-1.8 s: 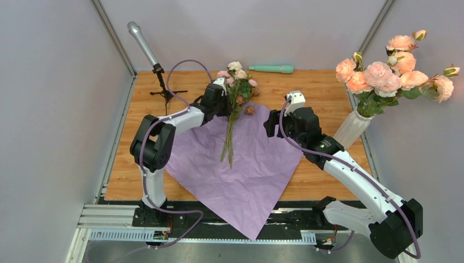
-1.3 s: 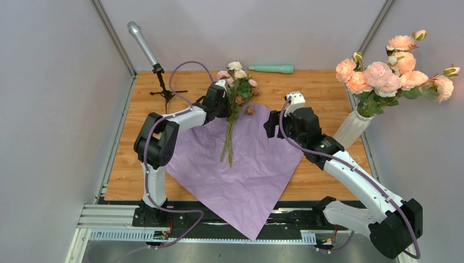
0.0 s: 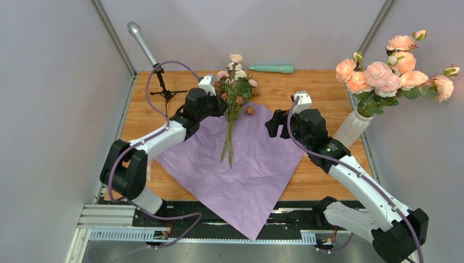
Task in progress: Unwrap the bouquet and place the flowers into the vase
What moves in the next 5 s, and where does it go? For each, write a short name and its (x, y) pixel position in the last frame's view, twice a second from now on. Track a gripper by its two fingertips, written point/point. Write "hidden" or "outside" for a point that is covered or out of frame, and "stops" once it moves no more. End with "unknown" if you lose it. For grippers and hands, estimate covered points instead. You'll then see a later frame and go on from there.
cream rose stem: (233, 87) (238, 93) (242, 98) (243, 100) (242, 101) (262, 89) (298, 71) (344, 58) (390, 46) (432, 34) (437, 38)
robot's left gripper: (229, 104)/(229, 104) (236, 119)/(236, 119) (239, 128)/(239, 128) (242, 132)/(242, 132) (243, 133)/(243, 133) (240, 128)/(246, 134) (207, 111)/(223, 118) (160, 112)/(182, 113) (153, 113)/(176, 113) stops
robot's right gripper: (266, 124)/(283, 121) (252, 120)/(265, 117) (242, 119)/(249, 115) (240, 116)/(243, 114) (240, 116)/(240, 115) (242, 115)/(243, 115) (288, 90)/(289, 90) (350, 73)/(352, 74) (390, 55)/(392, 55) (419, 45)/(421, 45) (432, 45)/(433, 45)

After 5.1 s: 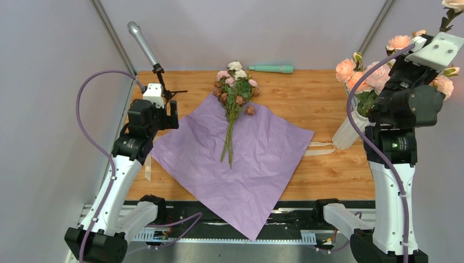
cream rose stem: (438, 39) (436, 43) (434, 52) (425, 59) (416, 66) (402, 75) (390, 83) (378, 92) (374, 96) (369, 100) (364, 105)
robot's left gripper: (153, 113)/(176, 114) (153, 113)/(176, 114) (153, 113)/(176, 114) (153, 113)/(176, 114) (153, 114)/(176, 115) (153, 114)/(176, 115) (153, 114)/(176, 115) (154, 115)/(177, 116) (155, 115)/(177, 116) (159, 115)/(181, 117) (169, 121)/(190, 123)
robot's right gripper: (430, 46)/(432, 46) (427, 55)/(428, 55) (423, 63)/(425, 63) (410, 73)/(411, 74) (400, 80)/(401, 81) (389, 88)/(390, 89) (382, 95)/(383, 95) (377, 97)/(381, 99) (368, 95)/(389, 106) (350, 101)/(379, 111) (317, 108)/(344, 109)

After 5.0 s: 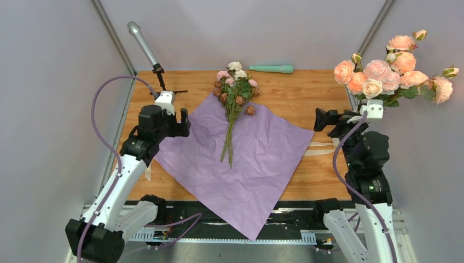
brown rose spray with three blooms: (239, 113) (239, 113) (239, 113) (239, 113) (239, 113) (239, 113) (239, 112) (241, 106) (243, 98) (250, 96) (257, 99)
robot's left gripper: (170, 121)/(190, 123) (193, 132)/(211, 134) (213, 137)/(226, 138) (227, 128)/(234, 128) (228, 129)/(231, 129) (230, 128)/(231, 128) (232, 128)/(232, 128) (235, 124)/(235, 124) (236, 118)/(236, 118) (241, 122)/(241, 122) (246, 129)/(246, 129)
robot's right gripper: (316, 109)/(343, 109) (272, 125)/(294, 121) (271, 124)/(290, 123) (277, 126)/(295, 126) (278, 126)/(296, 126) (279, 127)/(296, 127) (279, 126)/(296, 127) (279, 126)/(296, 126) (275, 126)/(291, 126) (256, 127)/(266, 124) (247, 123)/(256, 122)

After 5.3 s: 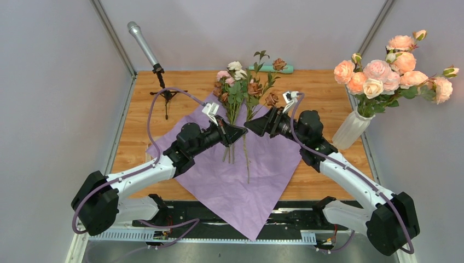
cream rose stem: (364, 105) (364, 105) (364, 105) (364, 105) (364, 105) (370, 105) (381, 105) (392, 106) (392, 110) (390, 114) (390, 115)
brown rose spray with three blooms: (258, 100) (260, 101) (262, 99) (272, 92) (333, 69) (376, 68) (403, 80) (431, 92) (426, 83) (417, 72) (414, 73)
robot's left gripper: (247, 129)/(247, 129) (248, 131)/(248, 131) (248, 131)/(248, 131) (237, 126)/(251, 132) (177, 109)/(197, 109) (157, 106)/(180, 107) (153, 109)/(176, 110) (153, 110)/(176, 112) stops
robot's right gripper: (245, 123)/(253, 122) (245, 120)/(248, 120) (245, 119)/(246, 119) (255, 117)/(256, 116) (318, 87)/(320, 87) (378, 82)/(381, 82) (399, 88)/(401, 89) (435, 89)/(437, 91) (409, 74)/(412, 75) (404, 68)/(406, 68) (398, 70)/(400, 70)

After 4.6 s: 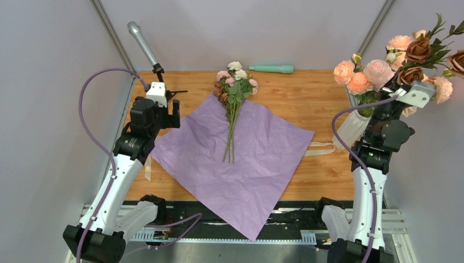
cream rose stem: (390, 115) (390, 115) (391, 114) (391, 114) (390, 113) (390, 113) (390, 113) (391, 113) (394, 111) (397, 109) (397, 108)
brown rose spray with three blooms: (416, 70) (414, 73) (411, 75) (408, 78) (404, 85) (401, 92) (398, 97) (396, 99) (390, 104) (381, 108) (379, 108)
robot's right gripper: (404, 67)/(406, 68) (398, 69)/(400, 70) (394, 71)/(396, 72) (390, 80)/(392, 80) (383, 89)/(385, 90) (378, 97)/(379, 98) (373, 102)/(375, 103) (371, 105)/(373, 106) (366, 106)/(373, 110) (361, 106)/(376, 114) (347, 109)/(366, 117)

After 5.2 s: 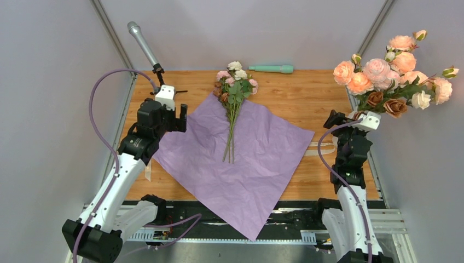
robot's left gripper: (163, 113)/(185, 117) (179, 118)/(199, 121) (221, 132)/(236, 137) (224, 137)/(232, 140) (226, 140)/(230, 142) (228, 142)/(229, 142) (229, 140)/(229, 141) (230, 137)/(230, 137) (230, 139)/(230, 139) (229, 143)/(230, 144) (227, 144)/(230, 145)
robot's right gripper: (333, 110)/(352, 116) (301, 122)/(319, 124) (294, 132)/(310, 134) (292, 139)/(308, 141) (291, 140)/(307, 142) (291, 142)/(306, 145) (290, 143)/(306, 145) (290, 142)/(306, 145) (290, 143)/(306, 145) (290, 145)/(305, 147) (289, 146)/(304, 148)

